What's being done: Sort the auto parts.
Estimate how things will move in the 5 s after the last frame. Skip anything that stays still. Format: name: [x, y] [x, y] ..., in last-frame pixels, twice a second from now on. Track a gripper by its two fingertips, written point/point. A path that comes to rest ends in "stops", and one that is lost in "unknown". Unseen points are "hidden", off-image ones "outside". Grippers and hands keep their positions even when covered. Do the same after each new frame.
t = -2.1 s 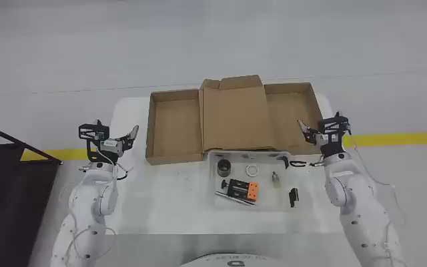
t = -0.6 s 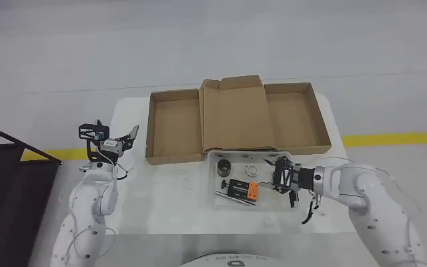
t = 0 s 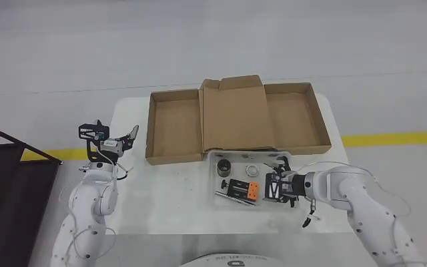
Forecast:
black and orange clamp tool: [241, 190] [241, 190] [239, 188] [238, 186] [238, 187] [239, 188] [239, 186] [242, 178] [242, 170] [240, 161] [237, 153]
silver metal rod: [236, 199] [236, 199] [236, 199] [236, 199] [235, 199] [235, 199] [235, 199] [237, 193] stops
robot's left gripper: [96, 122]/[139, 126] [96, 122]/[139, 126] [96, 122]/[139, 126] [96, 122]/[139, 126] [96, 122]/[139, 126] [96, 122]/[139, 126] [96, 122]/[139, 126] [96, 122]/[139, 126] [96, 122]/[139, 126] [96, 121]/[139, 126] [161, 126]/[191, 154]
robot's right gripper: [263, 203]/[265, 161] [254, 204]/[256, 165] [249, 200]/[251, 165] [249, 203]/[249, 166] [246, 206]/[245, 169] [243, 196]/[242, 178] [246, 196]/[245, 177] [248, 190]/[248, 171] [252, 178]/[254, 158] [254, 174]/[256, 154] [238, 163]/[243, 143]

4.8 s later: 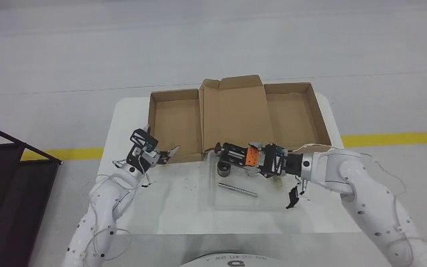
black and orange clamp tool: [238, 155] [234, 150] [236, 146] [238, 139] [234, 139] [228, 146] [226, 148] [225, 148] [197, 137] [172, 126] [180, 119]
robot's left gripper: [146, 124]/[180, 147] [167, 126]/[196, 157] [187, 139]/[199, 163] [204, 146]/[213, 167] [210, 142]/[212, 151] [214, 140]/[219, 145] [217, 140]/[225, 145] [223, 140]/[226, 140] [197, 128]/[199, 128] [162, 118]/[167, 120] [177, 111]/[182, 111]
robot's right gripper: [243, 168]/[247, 147] [238, 163]/[243, 143] [240, 158]/[246, 138] [239, 152]/[247, 133] [235, 152]/[246, 134] [227, 160]/[236, 142] [227, 162]/[236, 142] [226, 163]/[235, 143] [228, 183]/[244, 138] stops

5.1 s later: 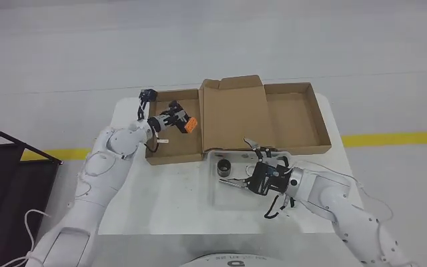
black and orange clamp tool: [183, 118] [186, 126] [179, 128] stops
robot's left gripper: [180, 111]/[184, 111] [185, 121]/[190, 121] [163, 117]/[186, 119] [158, 115]/[182, 120] [175, 115]/[194, 128] stops
robot's right gripper: [228, 184]/[244, 137] [228, 184]/[244, 137] [228, 184]/[244, 137] [228, 184]/[244, 137] [228, 193]/[239, 146] [226, 196]/[234, 150] [236, 184]/[238, 173] [243, 179]/[248, 164] [245, 175]/[251, 162] [247, 177]/[253, 164] [251, 173]/[257, 161]

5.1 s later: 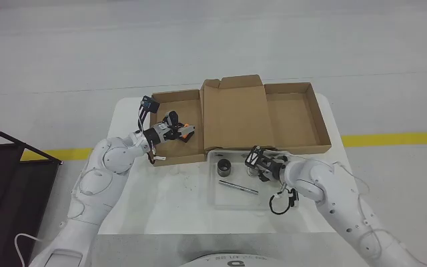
white ring: [252, 170] [250, 173] [248, 175] [248, 177] [262, 156] [288, 123] [292, 122] [296, 119] stops
robot's left gripper: [175, 115]/[194, 128] [175, 115]/[194, 128] [175, 115]/[194, 128] [175, 115]/[194, 128] [175, 115]/[194, 128] [175, 115]/[194, 128] [175, 115]/[194, 128] [175, 115]/[194, 128] [176, 115]/[194, 128] [211, 140]/[223, 169] [229, 160]/[235, 195]
robot's right gripper: [250, 173]/[257, 161] [251, 171]/[253, 167] [245, 169]/[245, 168] [246, 172]/[246, 171] [280, 124]/[281, 123] [295, 110]/[295, 110] [291, 119]/[295, 117] [281, 118]/[307, 104] [299, 132]/[320, 104] stops

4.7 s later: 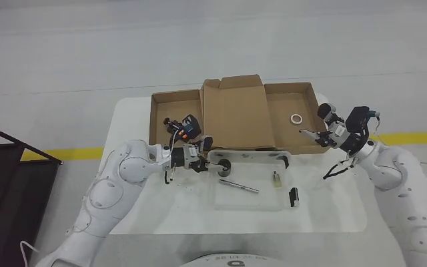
robot's left gripper: [211, 140]/[223, 170] [230, 166]/[236, 202] [241, 163]/[246, 203] [236, 151]/[242, 190] [248, 174]/[246, 195] [248, 180]/[246, 194] [246, 181]/[245, 193] [245, 184]/[245, 185] [250, 184]/[250, 185] stops

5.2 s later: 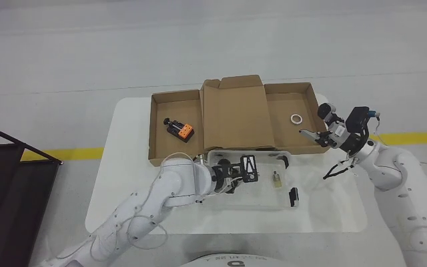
silver metal rod: [232, 180] [209, 146] [195, 131] [192, 123] [195, 128] [198, 131] stops
robot's left gripper: [243, 175]/[243, 176] [213, 145]/[214, 145] [196, 127]/[196, 128] [193, 116]/[194, 116] [196, 119]/[204, 122] [190, 112]/[211, 125] [209, 125]/[224, 155] [228, 145]/[236, 184] [231, 152]/[242, 188] [229, 154]/[243, 188] [241, 160]/[249, 198]

